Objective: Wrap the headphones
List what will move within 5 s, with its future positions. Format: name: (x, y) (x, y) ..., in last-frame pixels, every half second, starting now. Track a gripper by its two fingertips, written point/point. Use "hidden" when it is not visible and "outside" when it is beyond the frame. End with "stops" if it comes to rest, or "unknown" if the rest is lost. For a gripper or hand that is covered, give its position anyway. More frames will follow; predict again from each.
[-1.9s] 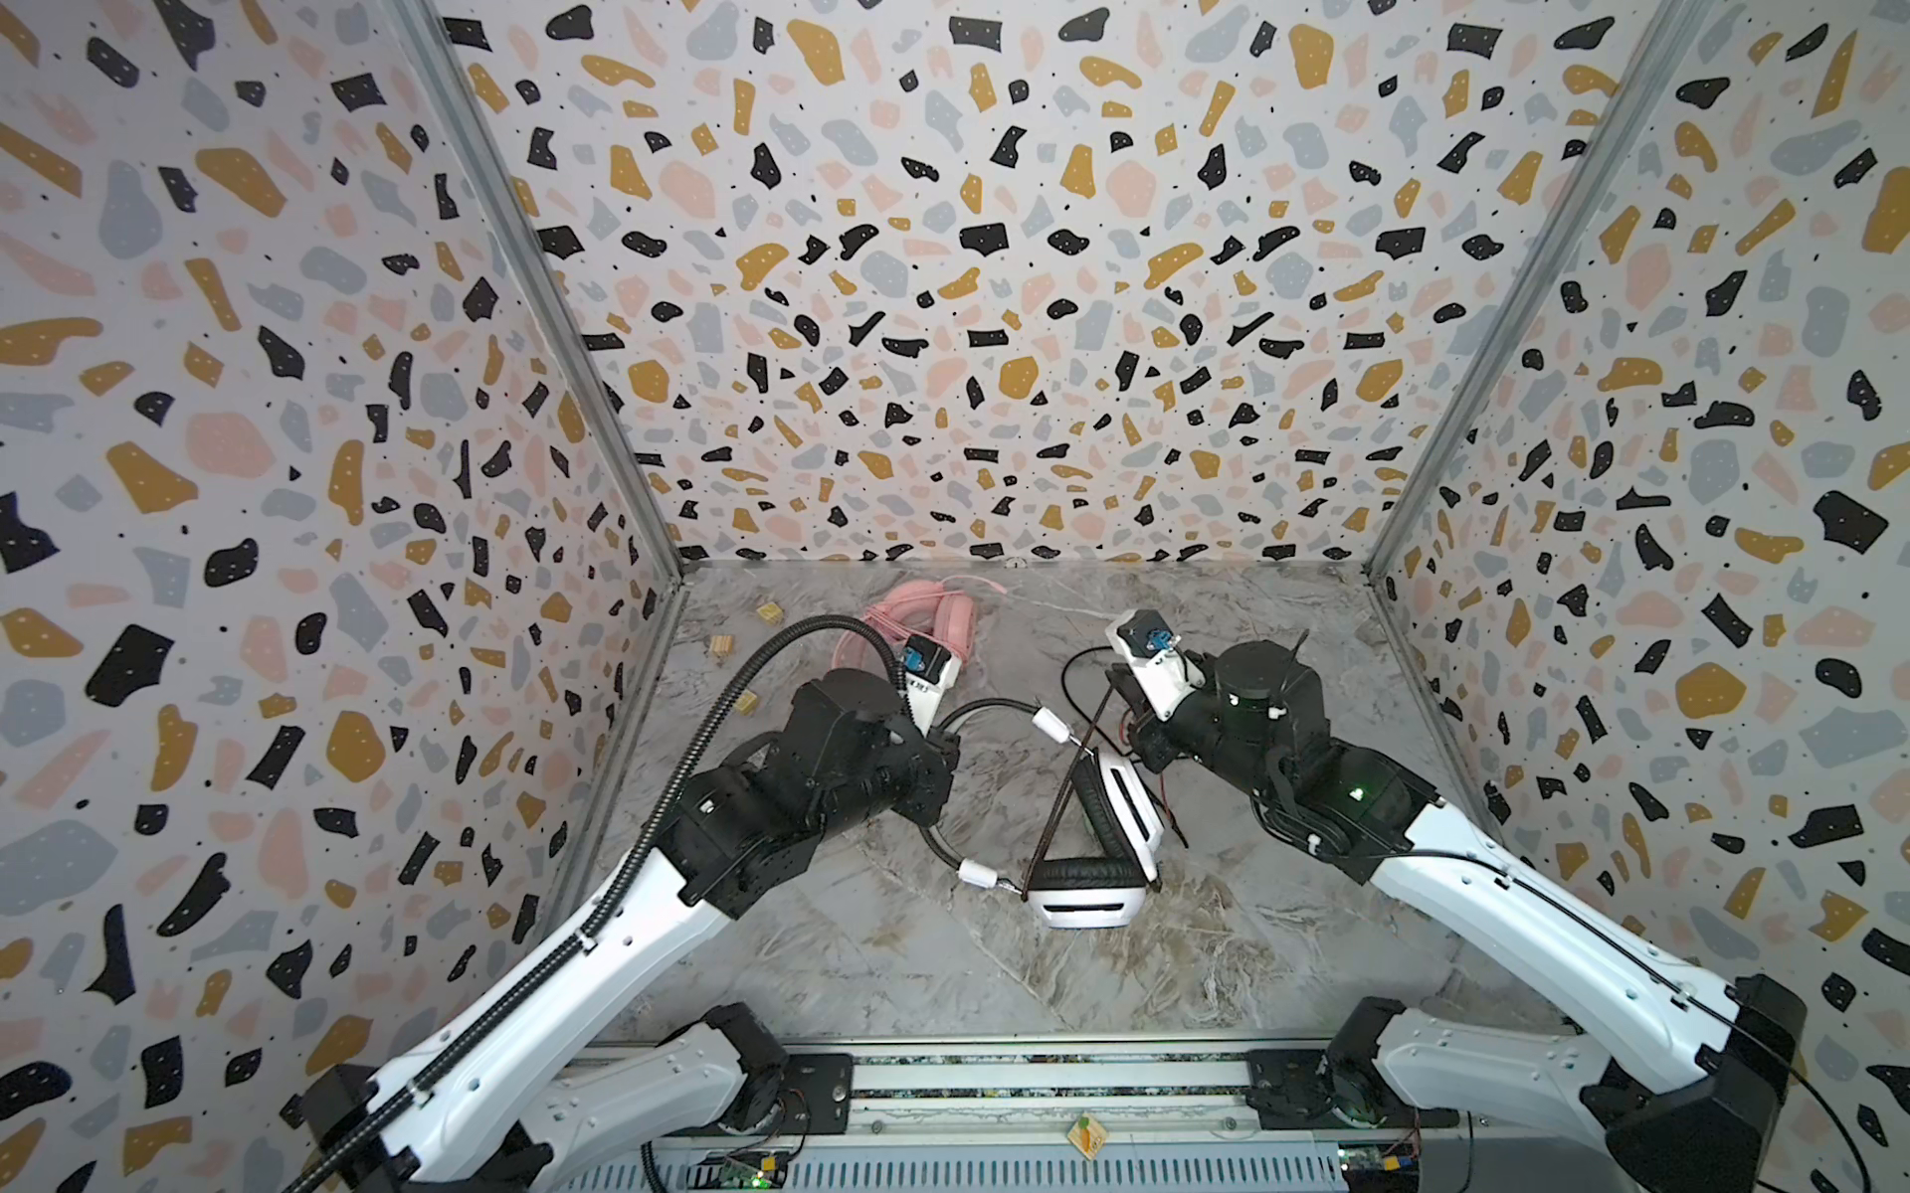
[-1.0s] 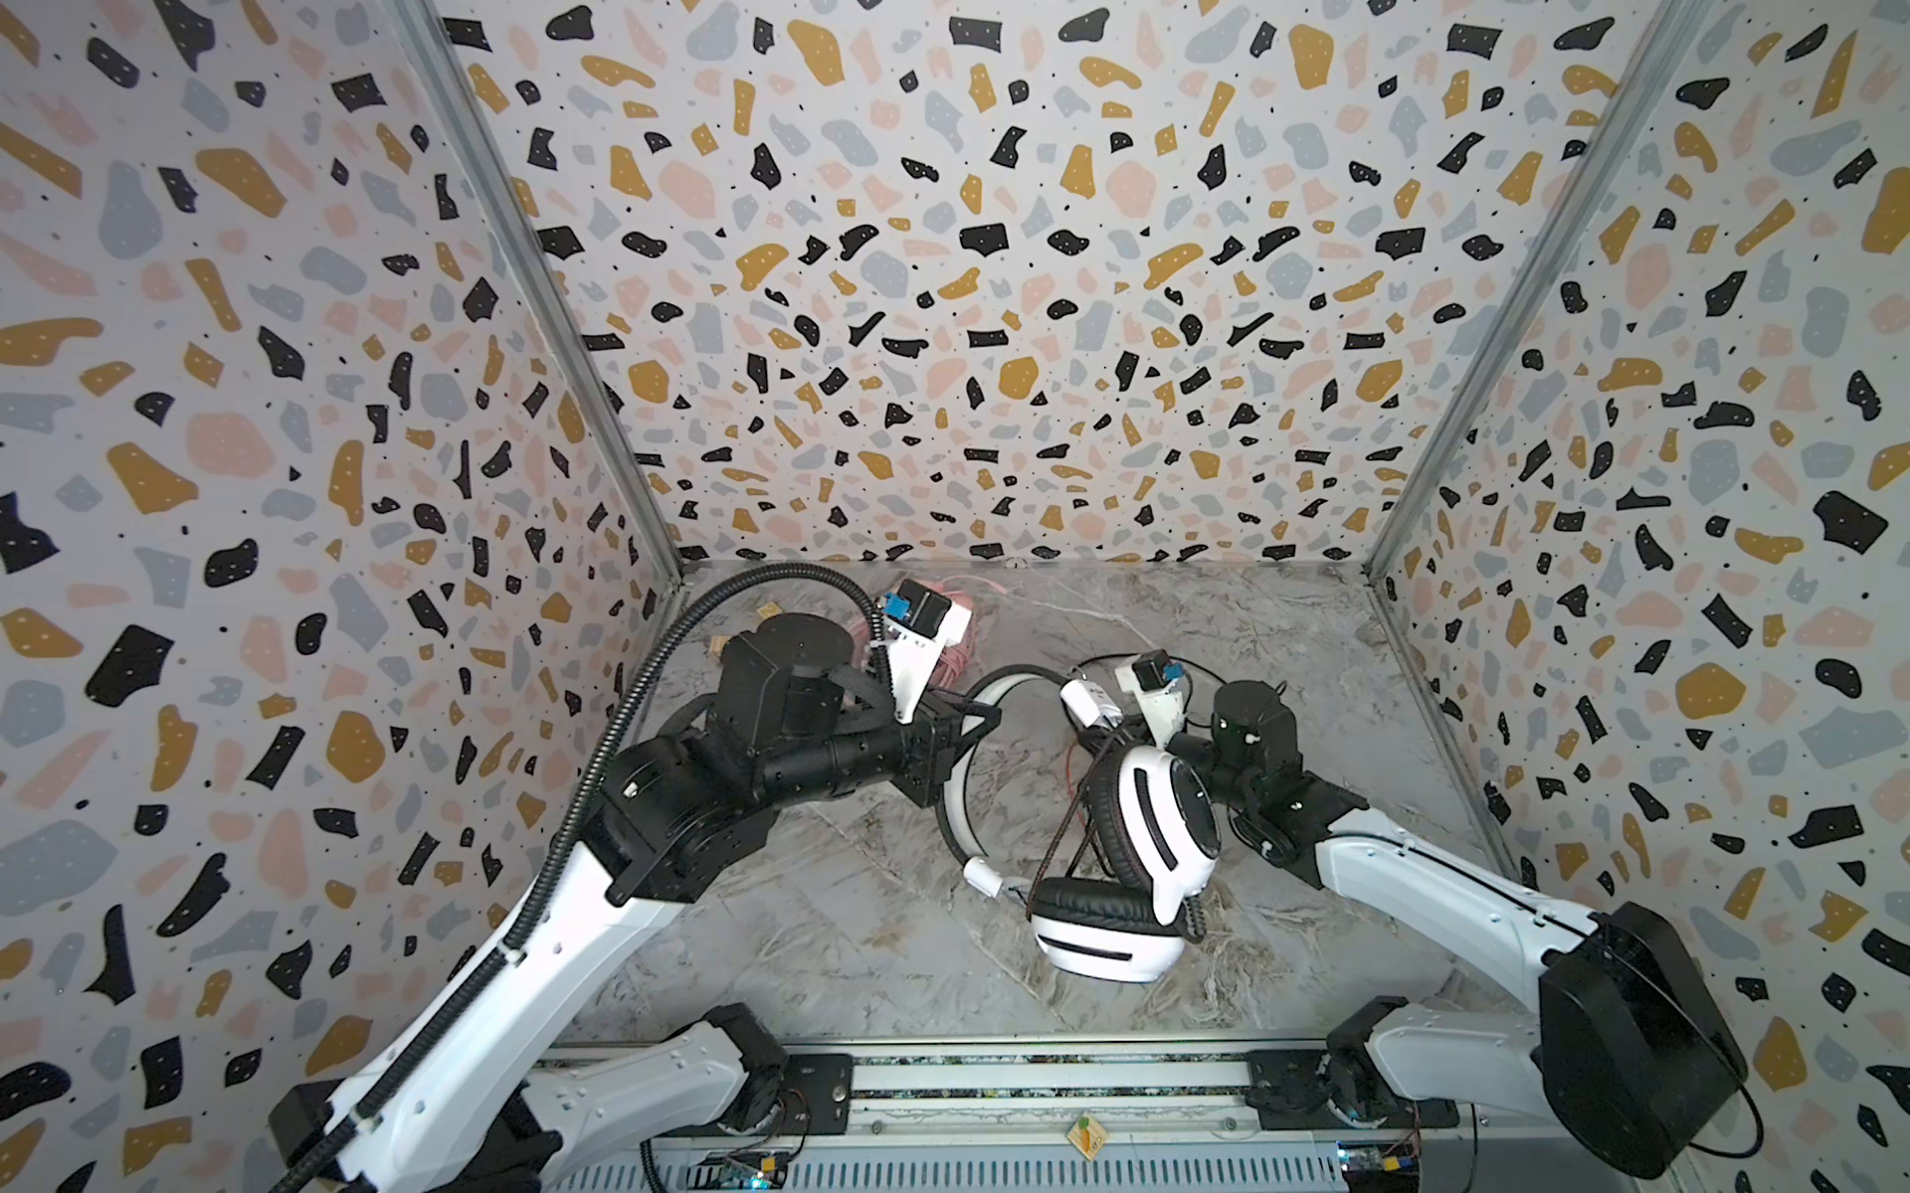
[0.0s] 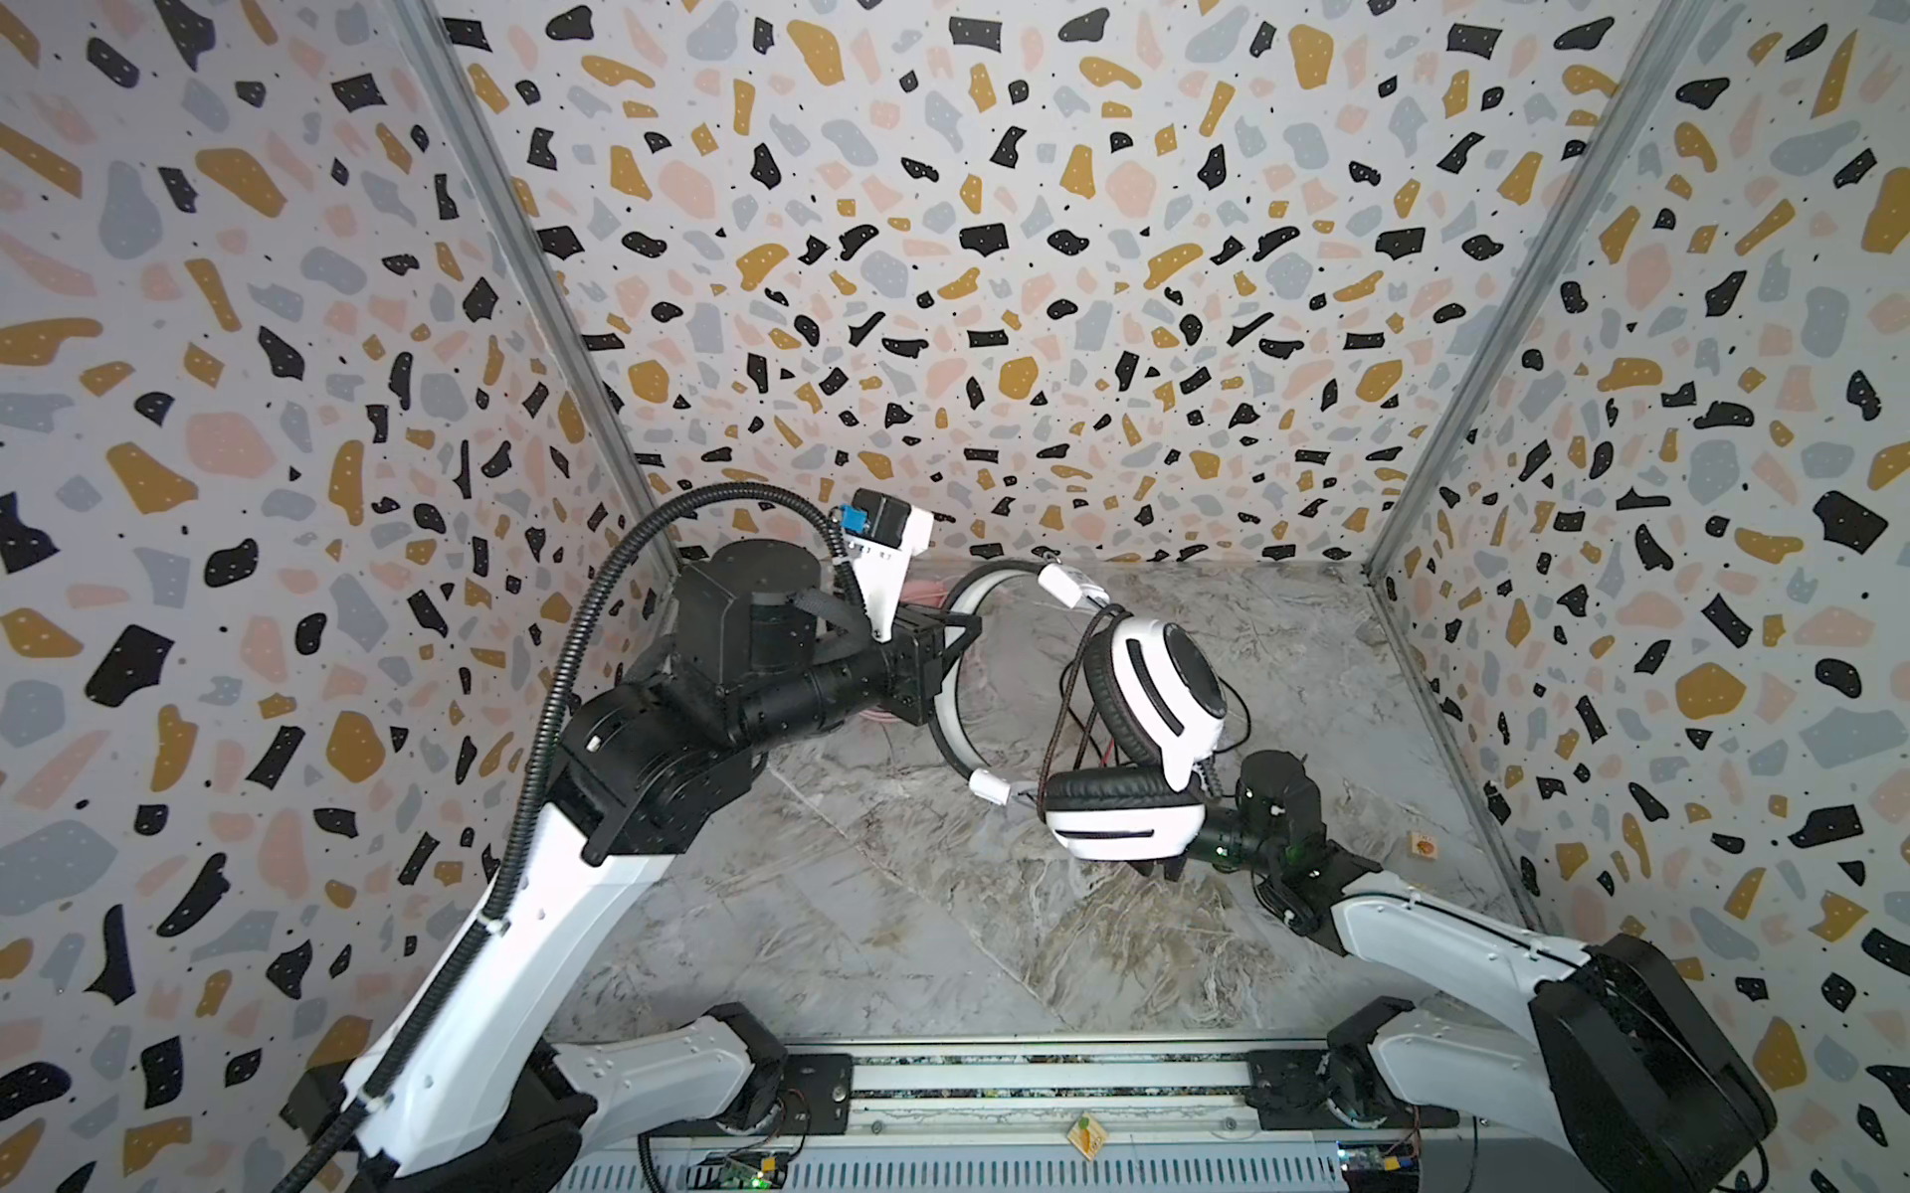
black and white headphones with cable: (1107, 722) (1104, 671) (1113, 649) (1054, 583) (963, 511) (925, 519) (918, 589) (1008, 698) (1066, 787) (1086, 827) (1087, 857)
robot's left gripper: (979, 622)/(980, 622) (978, 593)/(979, 593) (998, 582)/(999, 582) (926, 540)/(927, 540) (847, 510)/(848, 510) (795, 542)/(796, 541) (790, 607)/(791, 607) (891, 663)/(892, 663) (943, 718)/(944, 718) (978, 740)/(979, 741) (994, 774)/(994, 775)
robot's right gripper: (1086, 825)/(1103, 799) (1097, 810)/(1119, 788) (1066, 803)/(1092, 775) (1084, 797)/(1086, 795) (1094, 852)/(1095, 851) (1067, 866)/(1067, 866) (1035, 855)/(1036, 854) (1087, 756)/(1088, 756) (1166, 655)/(1167, 655) (1149, 655)/(1149, 654) (1127, 679)/(1130, 677)

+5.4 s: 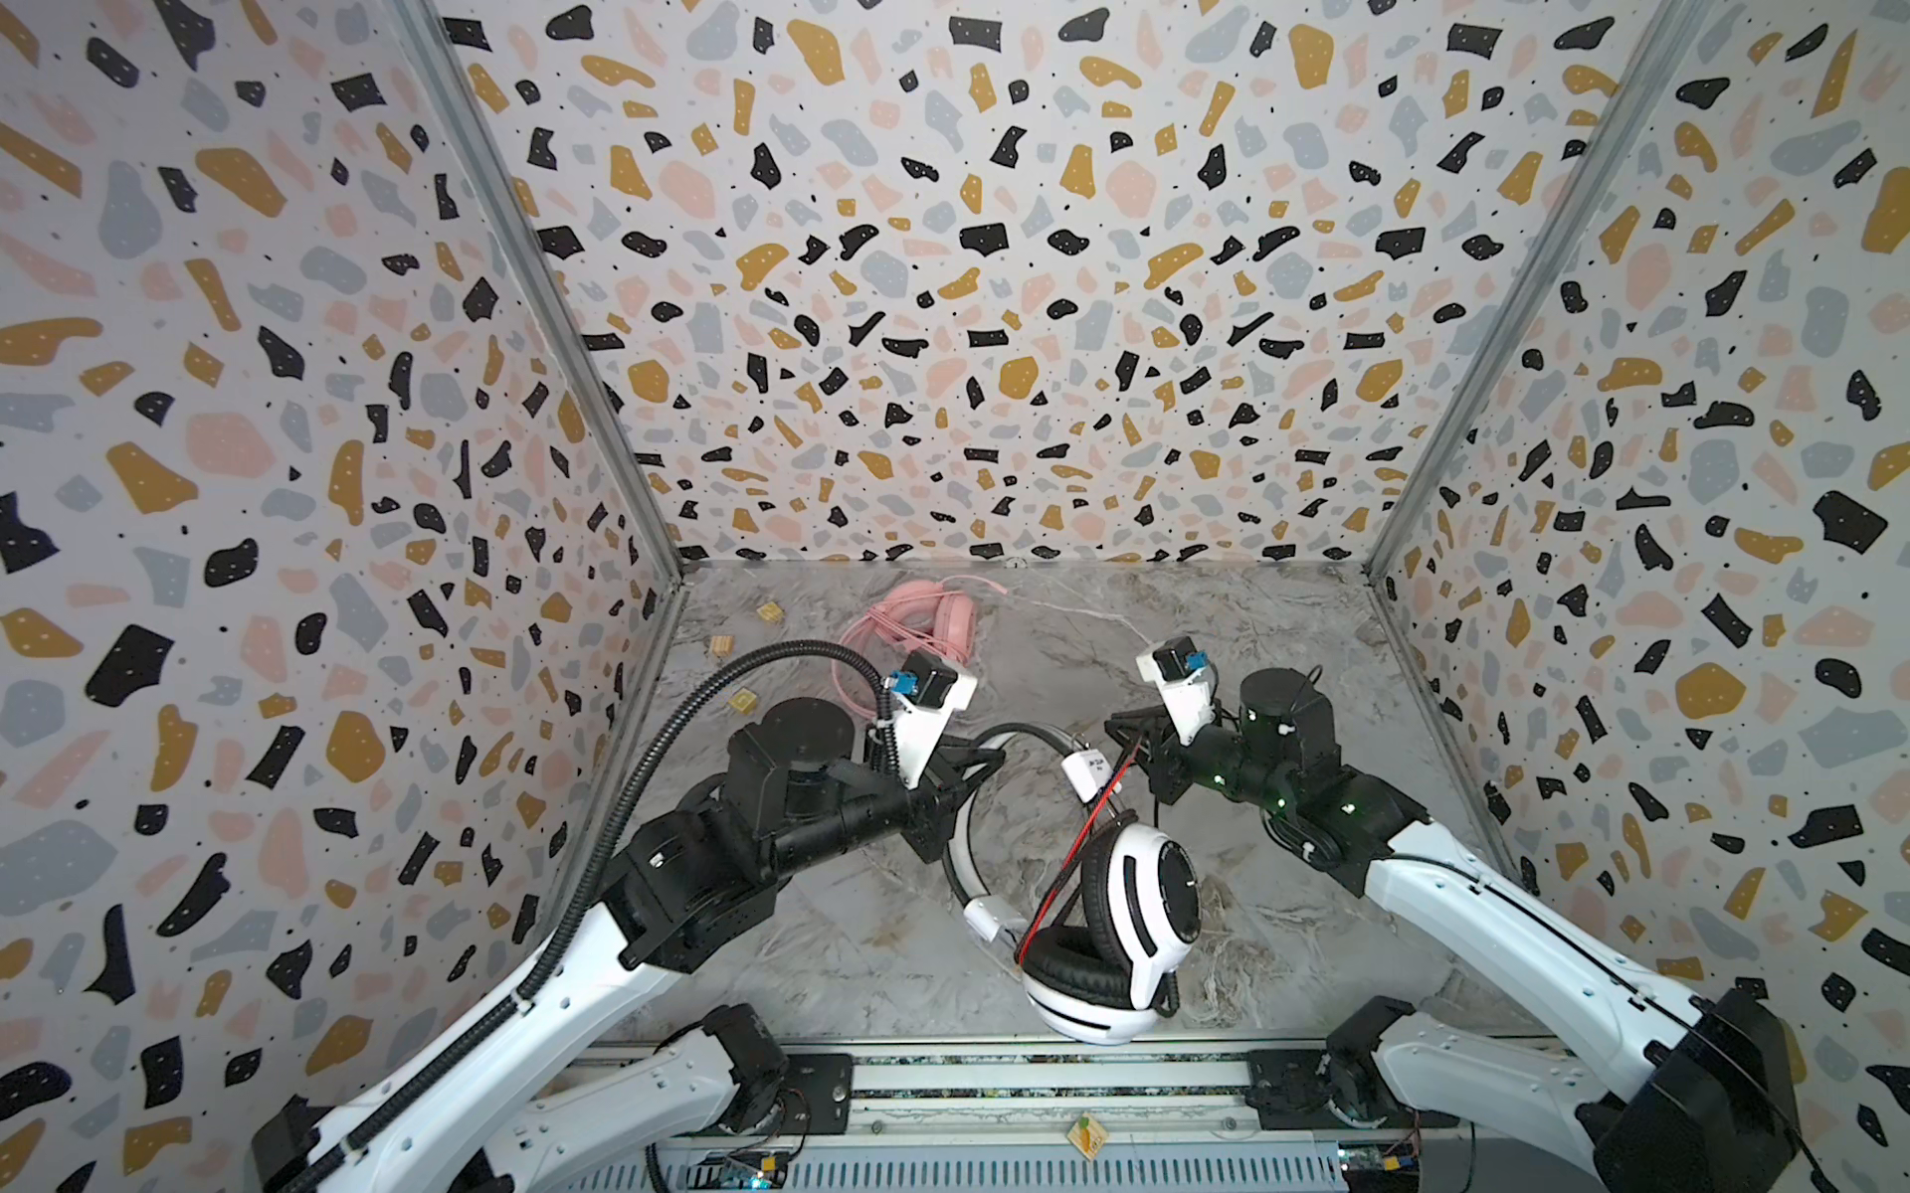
black and white headphones with cable: (1092, 898) (1108, 824) (1105, 747) (1068, 668) (1014, 589) (994, 587) (996, 616) (1001, 650) (1060, 745) (1090, 820) (1099, 850)
robot's left gripper: (1004, 752)/(1005, 753) (1002, 705)/(1003, 706) (967, 663)/(968, 663) (927, 619)/(928, 619) (884, 582)/(885, 582) (849, 594)/(850, 593) (840, 613)/(841, 612) (881, 630)/(882, 630) (961, 674)/(962, 674) (997, 714)/(998, 715) (1015, 731)/(1016, 732)
robot's right gripper: (1106, 725)/(1111, 720) (1083, 754)/(1088, 749) (1069, 784)/(1073, 780) (1069, 812)/(1072, 809) (1071, 832)/(1072, 830) (1059, 858)/(1060, 856) (1058, 861)/(1059, 859) (1089, 812)/(1091, 810) (1127, 741)/(1130, 738) (1168, 692)/(1172, 689) (1160, 694)/(1166, 690)

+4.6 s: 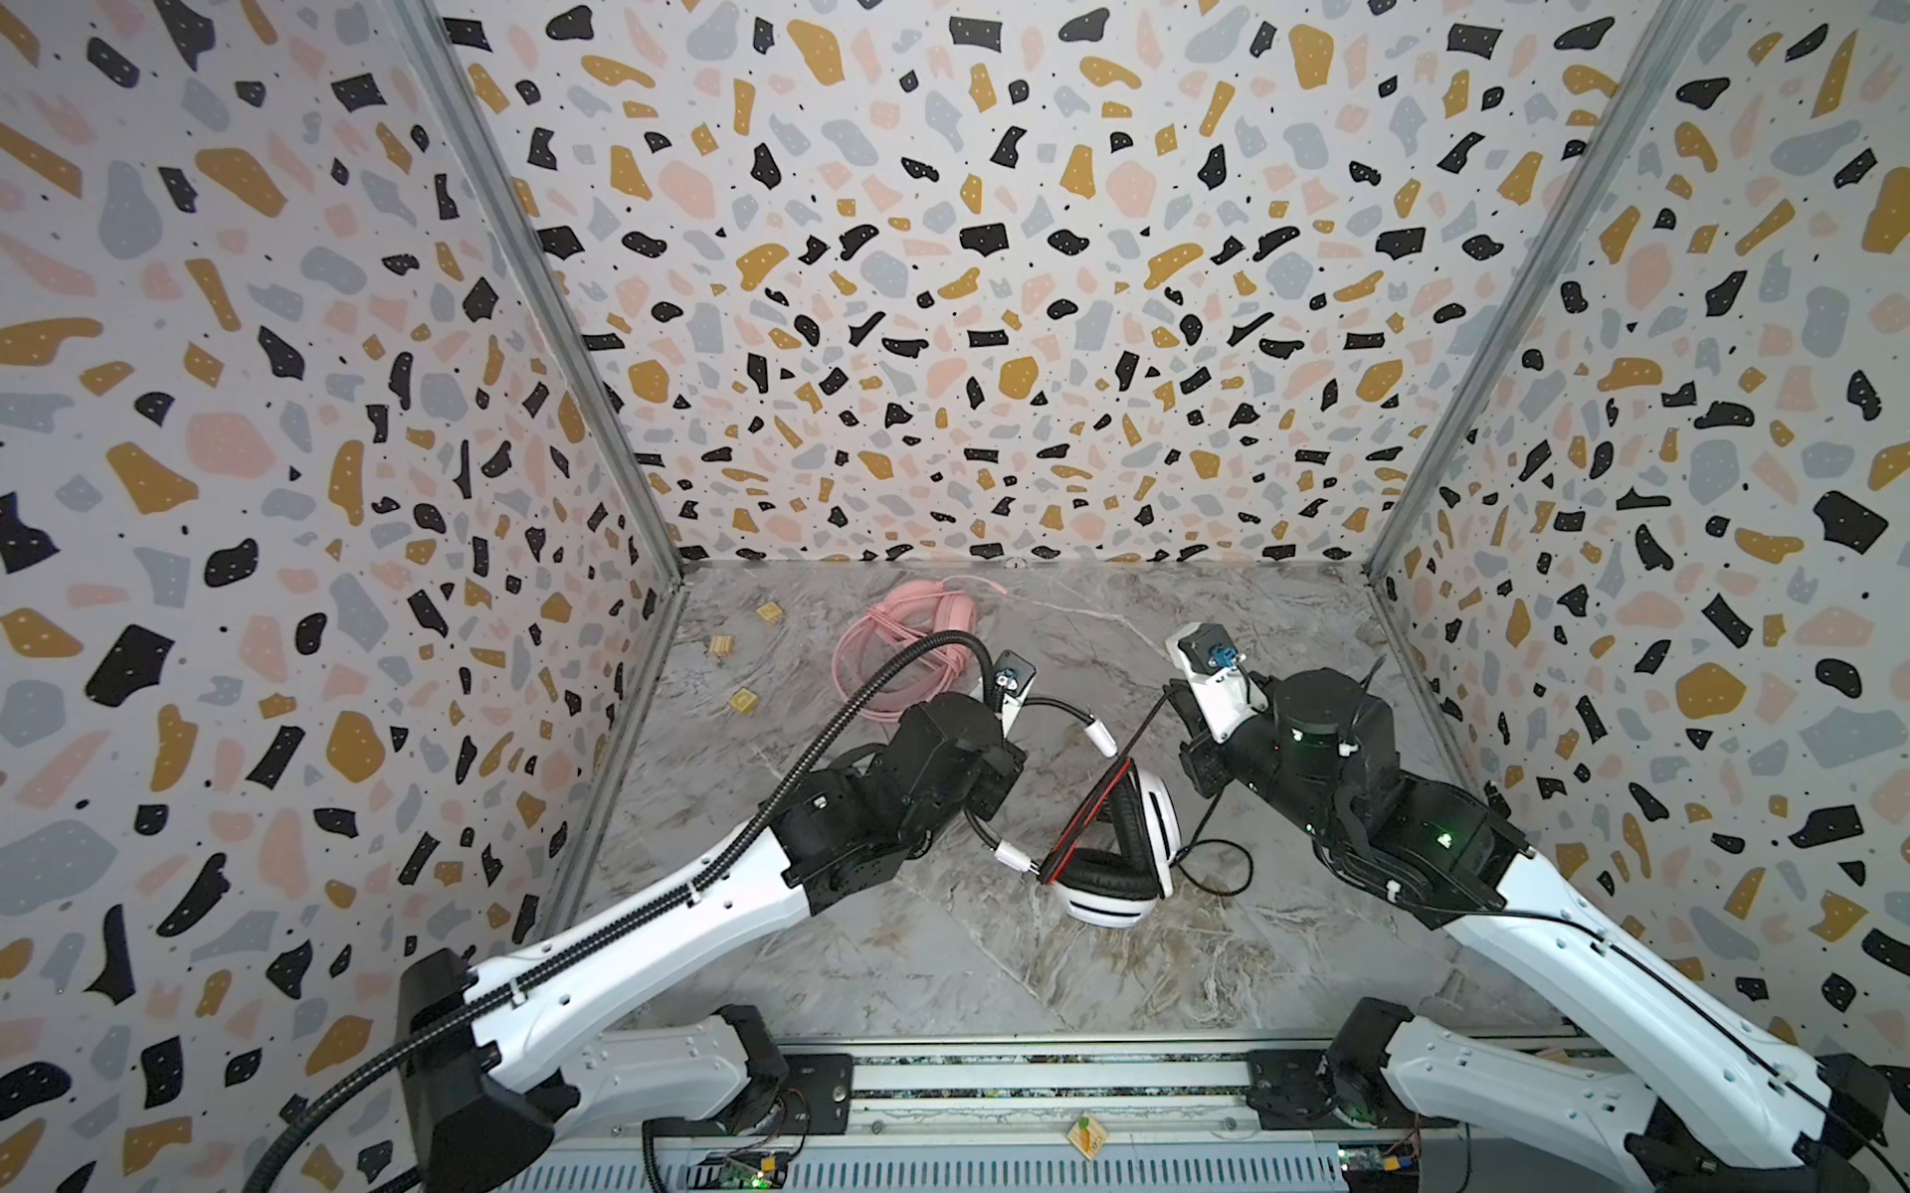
black and white headphones with cable: (1092, 826) (1100, 854) (1116, 873) (1138, 857) (1138, 796) (1096, 694) (1045, 620) (1022, 624) (1015, 651) (1022, 721) (1053, 811)
robot's left gripper: (1001, 717)/(1002, 718) (1014, 731)/(1015, 731) (1032, 730)/(1033, 731) (1047, 708)/(1048, 709) (1039, 676)/(1040, 676) (966, 624)/(967, 624) (910, 600)/(910, 600) (885, 620)/(886, 619) (887, 644)/(888, 643) (911, 691)/(912, 690) (958, 730)/(959, 730)
robot's right gripper: (1166, 690)/(1170, 687) (1159, 695)/(1165, 691) (1142, 716)/(1149, 712) (1122, 730)/(1126, 728) (1105, 747)/(1107, 746) (1095, 787)/(1096, 786) (1063, 837)/(1064, 836) (1061, 861)/(1061, 861) (1049, 855)/(1049, 854) (1087, 789)/(1088, 788) (1119, 739)/(1124, 735)

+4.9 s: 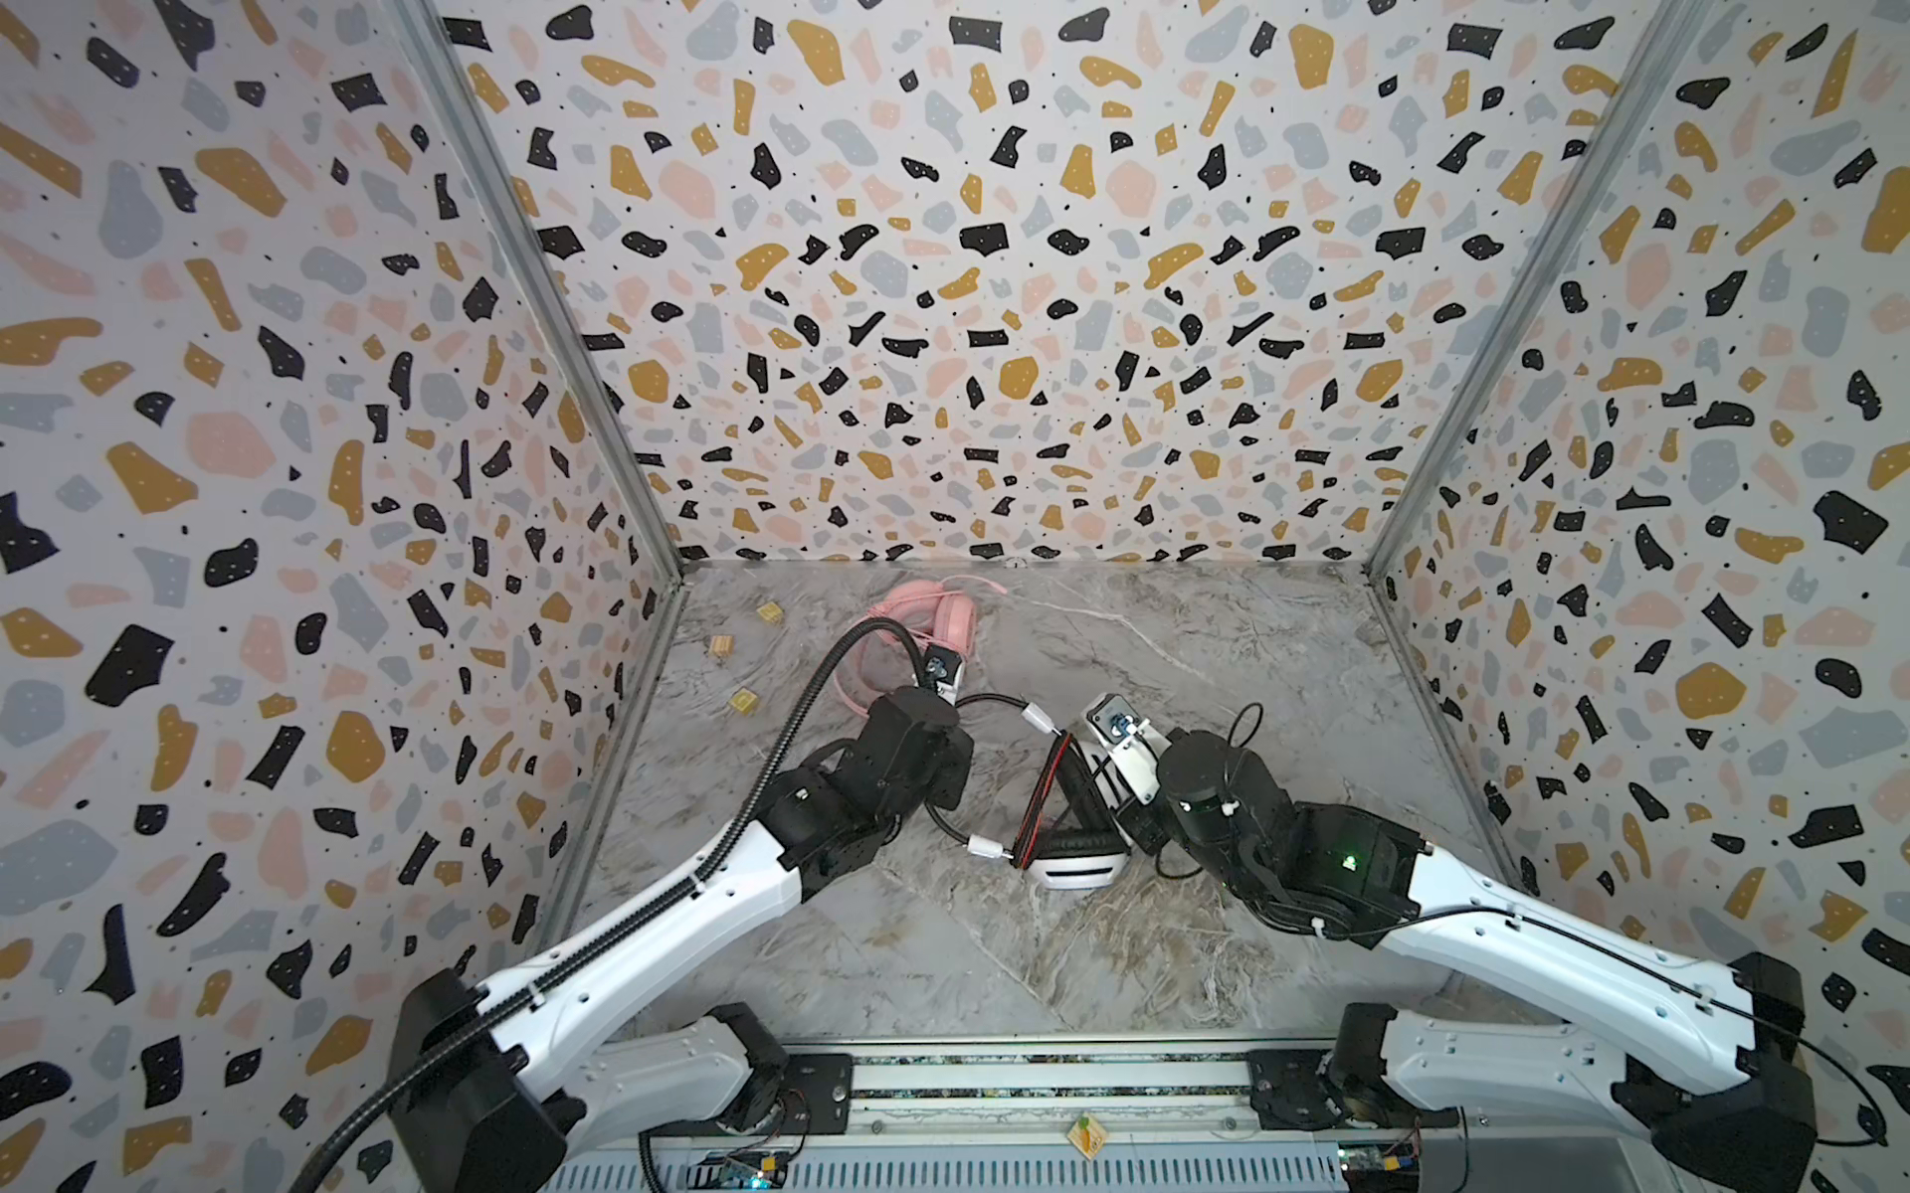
black and white headphones with cable: (1050, 802) (1065, 847) (1095, 832) (1125, 758) (1083, 629) (964, 552) (948, 605) (960, 690) (1041, 803) (1089, 867) (1104, 880)
robot's left gripper: (949, 728)/(950, 728) (975, 749)/(975, 749) (998, 721)/(999, 722) (1011, 650)/(1012, 650) (928, 578)/(929, 578) (820, 574)/(820, 573) (821, 613)/(822, 613) (838, 690)/(839, 689) (946, 740)/(947, 740) (1003, 774)/(1004, 774) (1012, 766)/(1013, 767)
robot's right gripper: (1111, 750)/(1116, 745) (1132, 708)/(1139, 704) (1135, 714)/(1139, 711) (1093, 722)/(1095, 720) (1081, 754)/(1083, 753) (1062, 822)/(1064, 821) (1055, 865)/(1057, 863) (1081, 810)/(1084, 807) (1131, 740)/(1135, 737) (1147, 723)/(1152, 719) (1112, 766)/(1118, 761)

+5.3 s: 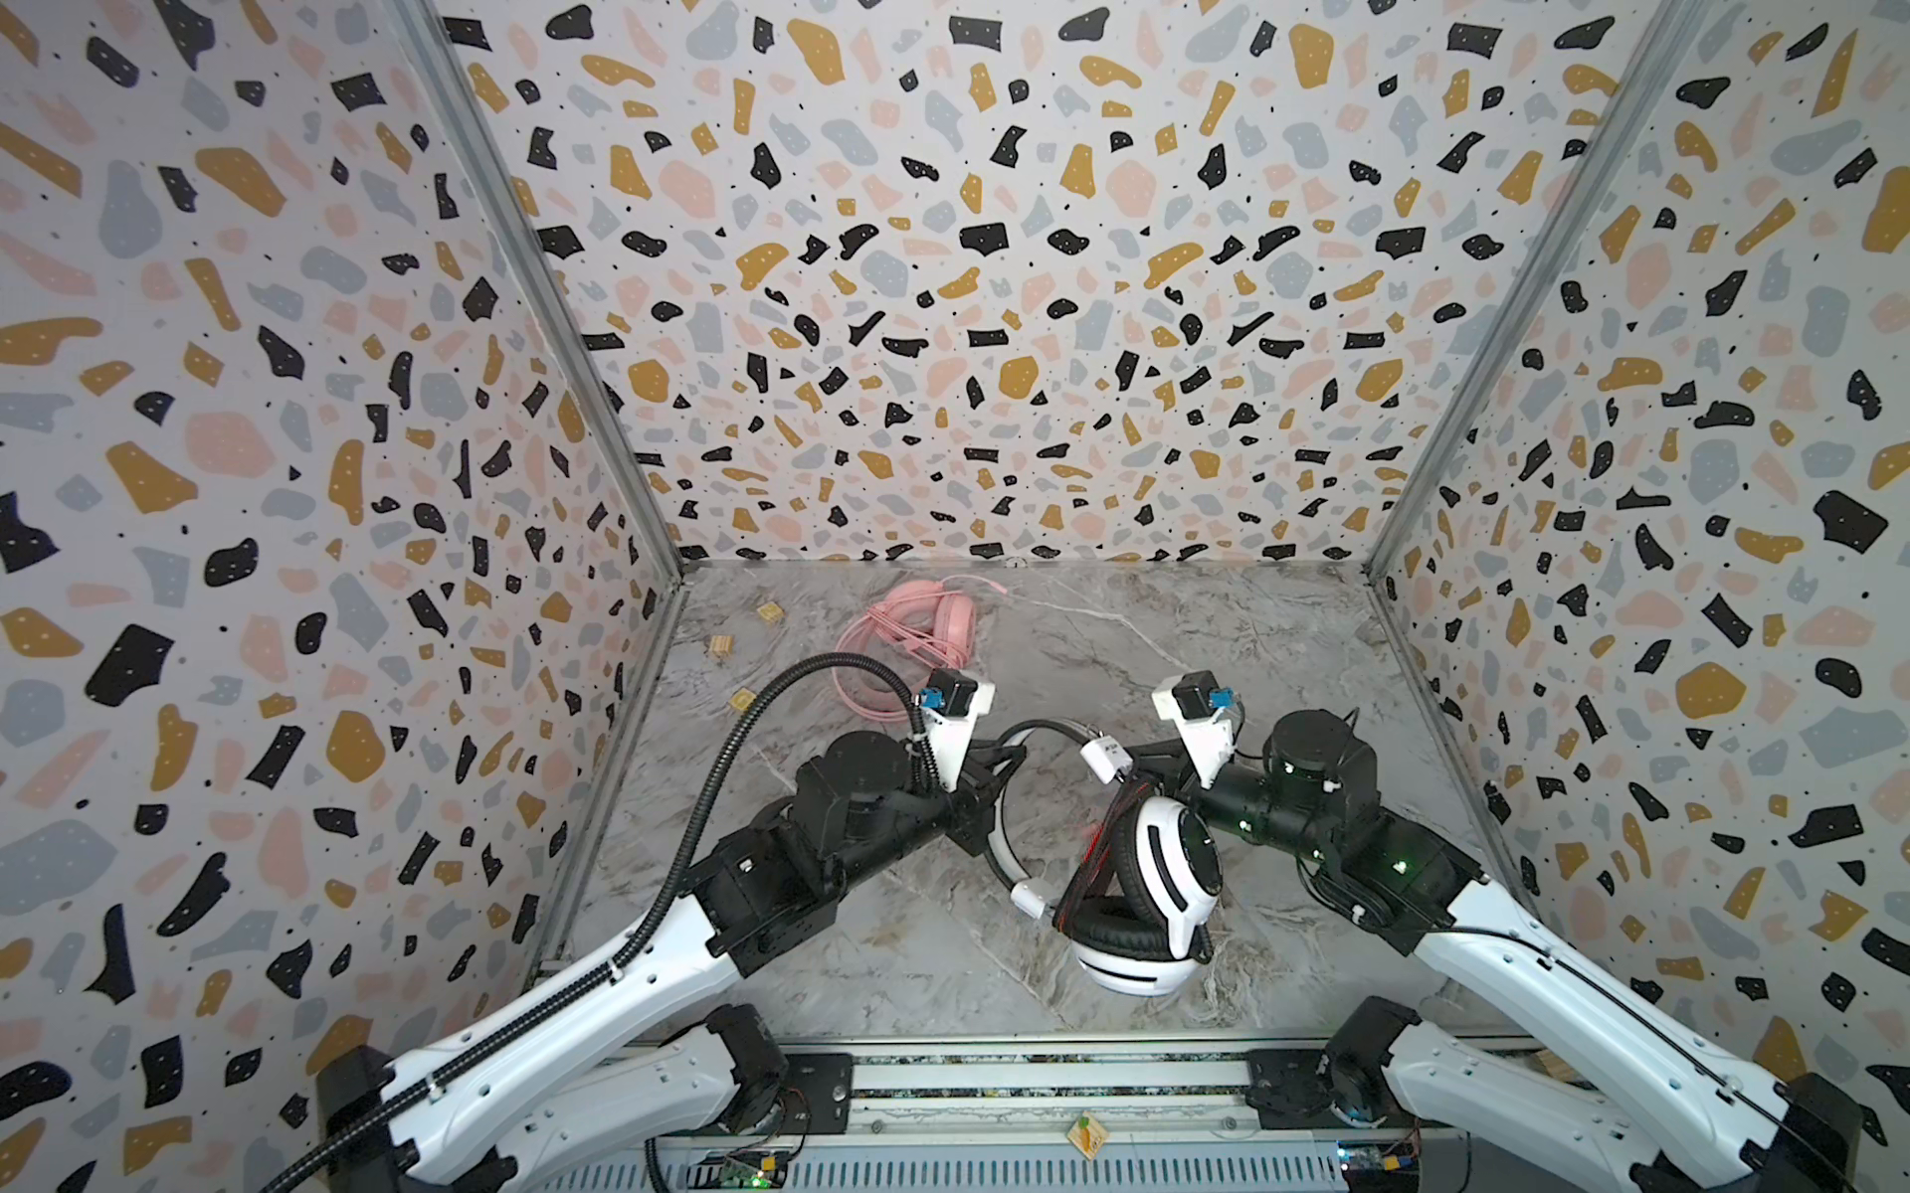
black and white headphones with cable: (1119, 874) (1126, 831) (1135, 787) (1153, 744) (1135, 712) stops
robot's left gripper: (1023, 745)/(1024, 746) (1033, 719)/(1034, 719) (1038, 739)/(1039, 739) (1061, 729)/(1062, 729) (1041, 725)/(1042, 725) (1039, 714)/(1067, 700) (968, 679)/(1039, 654) (767, 741)/(848, 706) (673, 813)/(750, 764) (671, 803)/(745, 763) (715, 750)/(792, 731)
robot's right gripper: (1107, 766)/(1114, 759) (1118, 782)/(1123, 776) (1169, 785)/(1175, 785) (1175, 787)/(1184, 791) (1183, 791)/(1195, 796) (1210, 791)/(1225, 794) (1240, 774)/(1259, 777) (1276, 743)/(1326, 759) (1299, 756)/(1366, 775) (1286, 746)/(1361, 759) (1251, 725)/(1323, 721)

